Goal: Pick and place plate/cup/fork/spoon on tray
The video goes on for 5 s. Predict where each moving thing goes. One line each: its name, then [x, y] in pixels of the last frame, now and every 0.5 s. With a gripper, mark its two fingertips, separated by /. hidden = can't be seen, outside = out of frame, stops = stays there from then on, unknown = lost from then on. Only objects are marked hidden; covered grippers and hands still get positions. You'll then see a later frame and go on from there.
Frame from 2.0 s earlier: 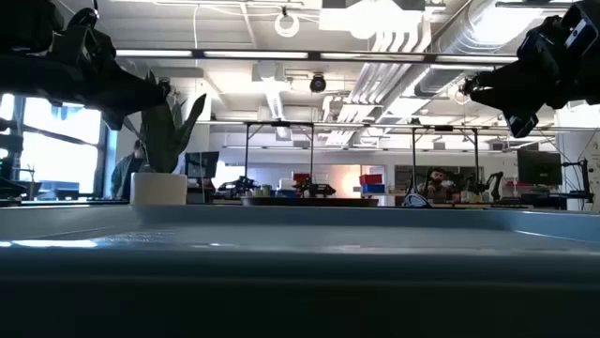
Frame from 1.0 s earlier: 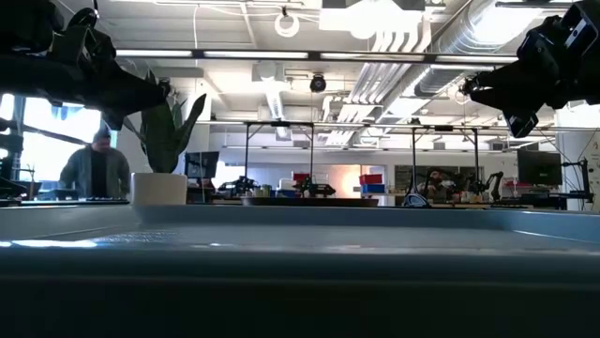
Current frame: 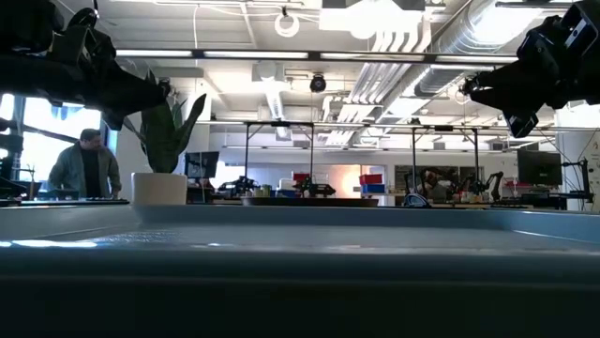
robot's left gripper: [167, 100]/[165, 94] [167, 100]/[165, 94] [167, 100]/[165, 94] [167, 100]/[165, 94] [167, 98]/[165, 91] [166, 100]/[165, 92] [168, 91]/[165, 75] [152, 7]/outside outside outside outside

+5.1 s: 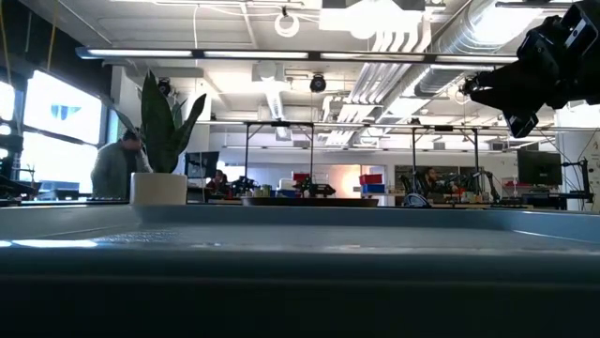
amber faceted cup: hidden hidden hidden hidden hidden hidden hidden hidden [150, 75] [166, 75] [196, 74]
robot's left gripper: outside outside outside outside outside outside outside outside [92, 66]/[91, 66] [189, 71]/[189, 70] [204, 71]/[204, 70]

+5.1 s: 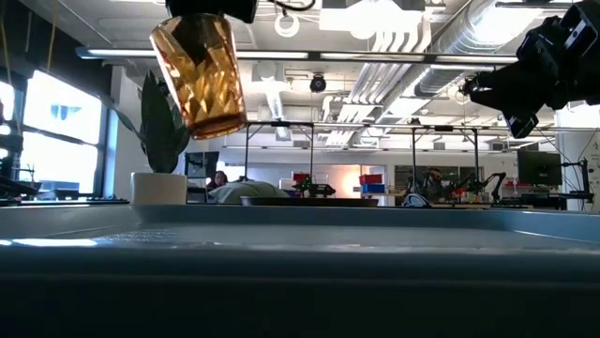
amber faceted cup: [202, 74] [198, 104] [194, 133] [192, 155] [192, 164] stops
robot's left gripper: [199, 75]/[199, 74] [190, 115]/[190, 115] [193, 128]/[193, 128] [194, 140]/[194, 140] [194, 141]/[193, 141] [195, 142]/[193, 140] [195, 142]/[192, 138] [196, 125]/[194, 121] [198, 88]/[195, 81] [201, 42]/[200, 34] outside

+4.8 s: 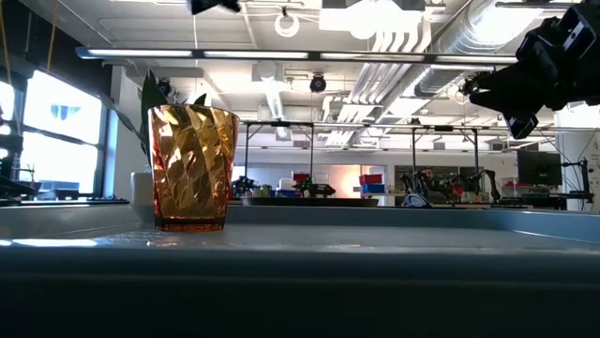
robot's left gripper: [239, 9]/outside outside outside outside outside outside outside stops
robot's right gripper: [477, 85]/[472, 98] [476, 81]/[471, 95] [475, 33]/[469, 50] outside/[483, 18] [509, 1]/[515, 22] [589, 62]/outside outside outside outside outside outside

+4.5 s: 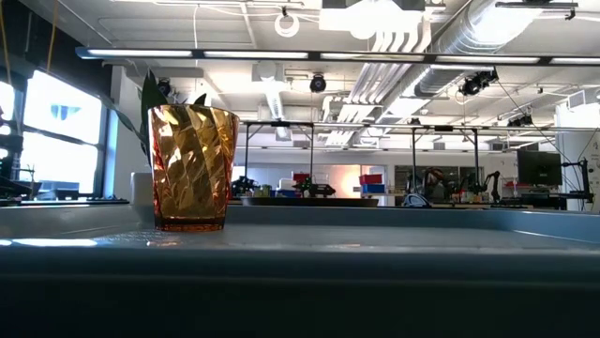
fork with pale pink handle: hidden hidden hidden hidden hidden hidden [589, 165] [578, 185] [567, 204] [557, 223] [559, 228]
robot's right gripper: outside outside outside outside outside outside outside [598, 183]/outside outside outside outside

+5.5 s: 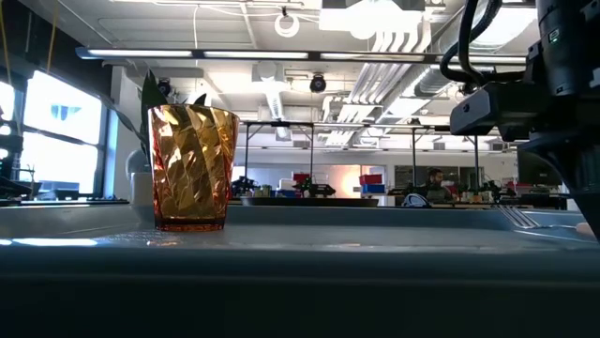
robot's left gripper: outside outside outside outside outside outside outside outside outside outside [279, 10]/[279, 7]
robot's right gripper: outside outside outside outside outside outside outside [591, 181]/outside [513, 103]/[548, 104] [468, 66]/[496, 69] [425, 34]/[446, 39]

